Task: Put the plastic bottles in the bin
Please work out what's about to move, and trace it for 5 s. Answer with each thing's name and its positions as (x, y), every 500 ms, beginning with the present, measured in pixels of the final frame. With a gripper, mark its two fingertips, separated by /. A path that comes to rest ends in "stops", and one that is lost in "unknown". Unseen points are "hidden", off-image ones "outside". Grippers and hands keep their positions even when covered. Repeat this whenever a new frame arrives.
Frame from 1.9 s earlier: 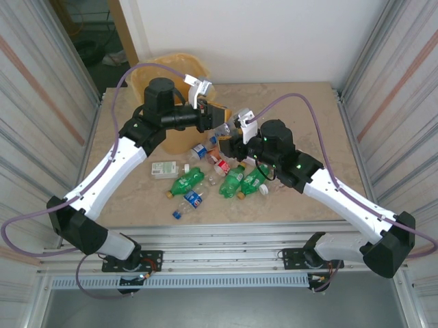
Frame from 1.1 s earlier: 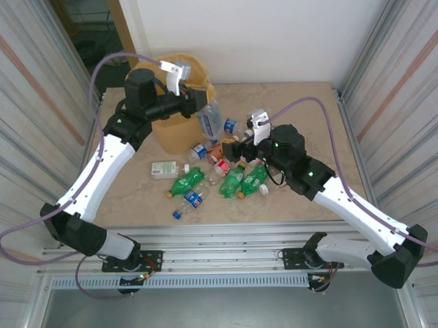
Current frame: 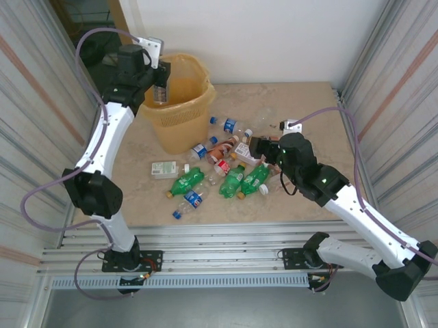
clear bottle with blue cap: (160, 89) (159, 97) (162, 102) (170, 104) (171, 105) (171, 105) (171, 105) (171, 105) (171, 105) (171, 105) hidden
pink-label bottle with white cap: (277, 182) (277, 182) (277, 182) (277, 182) (277, 182) (277, 182) (279, 184) (281, 183) (275, 172) (264, 158) (234, 138)
robot's left gripper: (158, 62)/(166, 64) (157, 76)/(164, 78) (153, 77)/(167, 79) (147, 70)/(168, 72) (138, 87)/(164, 87) (142, 112)/(165, 110) (144, 114)/(166, 112) (144, 115)/(166, 112) (144, 115)/(166, 112) (170, 114)/(190, 115) (204, 114)/(219, 120)
robot's right gripper: (257, 138)/(283, 140) (267, 142)/(292, 148) (276, 148)/(300, 159) (276, 155)/(298, 167) (274, 170)/(295, 184) (270, 172)/(289, 186) (275, 179)/(289, 191) (275, 184)/(286, 192) (279, 181)/(288, 186) (255, 157)/(266, 157) (225, 141)/(235, 137)

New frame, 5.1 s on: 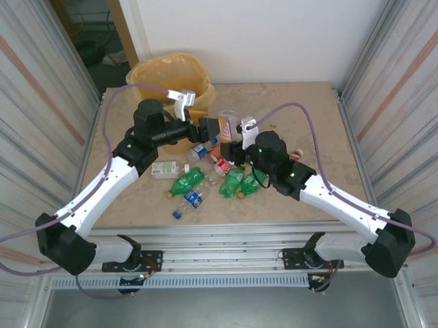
pink-label bottle with white cap: (229, 134) (223, 131) (216, 122) (209, 113) (178, 74) (166, 75) (164, 93) (165, 99) (171, 101) (175, 103) (175, 103)
robot's left gripper: (208, 115)/(223, 122) (218, 115)/(230, 122) (222, 117)/(231, 122) (204, 93)/(216, 99) (172, 48)/(188, 53) (154, 57)/(171, 59) (158, 80)/(174, 80) (157, 85)/(172, 85) (155, 80)/(174, 79) (145, 69)/(167, 69) (141, 111)/(165, 110)
robot's right gripper: (222, 141)/(232, 136) (214, 141)/(224, 135) (213, 140)/(224, 133) (216, 142)/(239, 130) (237, 141)/(262, 133) (244, 142)/(269, 138) (248, 142)/(274, 140) (260, 144)/(286, 146) (279, 147)/(302, 158) (279, 154)/(300, 167) (275, 158)/(295, 171)

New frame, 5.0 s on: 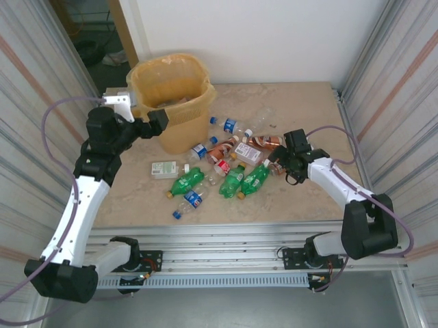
brown coffee bottle: (285, 163) (285, 164) (286, 165) (287, 164) (277, 149) (248, 127) (239, 127) (231, 127) (216, 114) (197, 92) (177, 70)
robot's left gripper: (141, 111)/(164, 111) (141, 121)/(163, 118) (141, 121)/(163, 118) (141, 122)/(163, 119) (144, 120)/(165, 117) (180, 116)/(199, 118) (215, 114)/(227, 119) (228, 117)/(233, 119) (228, 116)/(232, 118) (203, 83)/(209, 86) (165, 46)/(174, 48)
robot's right gripper: (275, 158)/(295, 172) (272, 159)/(290, 173) (274, 163)/(288, 173) (278, 165)/(288, 172) (271, 150)/(282, 156) (240, 142)/(252, 140) (224, 143)/(236, 137) (222, 142)/(233, 135) (218, 144)/(239, 132) (238, 143)/(263, 133) (263, 137)/(288, 139)

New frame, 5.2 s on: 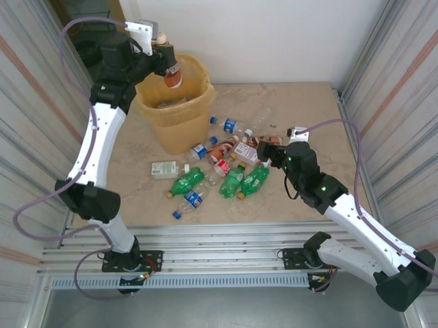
brown coffee bottle: (169, 61) (170, 74) (171, 86) (169, 97) (164, 106) stops
robot's left gripper: (163, 45)/(171, 48) (167, 65)/(175, 67) (170, 78)/(177, 80) (167, 83)/(180, 87) (163, 69)/(180, 75) (151, 67)/(176, 76) (138, 107)/(165, 112) (138, 133)/(162, 131) (137, 143)/(159, 136) stops
robot's right gripper: (265, 141)/(290, 144) (271, 147)/(296, 155) (270, 154)/(294, 163) (270, 155)/(294, 163) (267, 157)/(291, 165) (266, 157)/(290, 166) (257, 161)/(281, 170) (251, 171)/(272, 180) (244, 180)/(264, 189) (244, 185)/(262, 194) (243, 191)/(260, 198)

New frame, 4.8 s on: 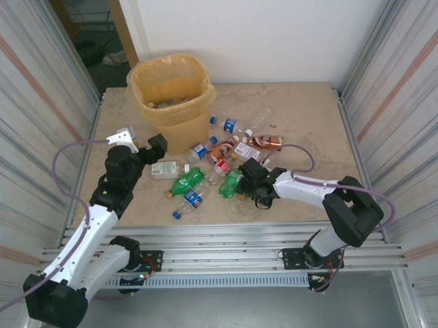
green bottle with yellow cap: (255, 181) (259, 182) (260, 180) (260, 173) (251, 148) (240, 138) (229, 133) (217, 128) (195, 98) (170, 61) (175, 71)
robot's left gripper: (138, 142)/(160, 135) (142, 142)/(163, 135) (142, 142)/(163, 135) (145, 142)/(166, 135) (163, 131)/(183, 130) (196, 123)/(213, 131) (215, 113)/(228, 120) (221, 114)/(227, 118) (199, 78)/(208, 81) (167, 47)/(177, 47) (173, 62)/(182, 60)
robot's right gripper: (242, 190)/(260, 197) (247, 192)/(261, 198) (253, 196)/(260, 198) (254, 193)/(261, 194) (246, 169)/(253, 169) (229, 153)/(236, 151) (214, 150)/(220, 147) (212, 149)/(218, 145) (208, 151)/(229, 141) (218, 154)/(241, 145) (227, 151)/(251, 145)

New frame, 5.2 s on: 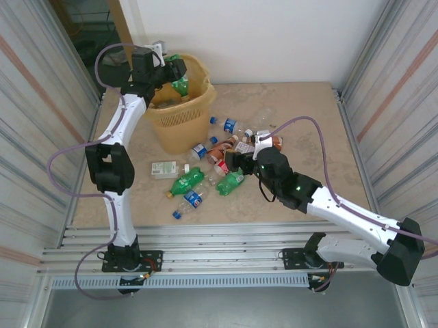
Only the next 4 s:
green bottle with yellow cap: (233, 180) (233, 180) (233, 180) (233, 180) (234, 182) (240, 183) (244, 183) (244, 177) (234, 151)
robot's left gripper: (175, 66)/(184, 64) (171, 68)/(185, 63) (159, 58)/(177, 55) (147, 81)/(170, 80) (144, 114)/(166, 112) (146, 121)/(168, 118) (146, 122)/(167, 118) (147, 122)/(168, 118) (174, 116)/(193, 117)
robot's right gripper: (230, 150)/(255, 146) (242, 150)/(266, 152) (237, 160)/(260, 166) (229, 171)/(251, 179) (225, 177)/(246, 186) (229, 184)/(247, 191) (233, 189)/(246, 192) (235, 186)/(248, 188) (227, 164)/(241, 162)

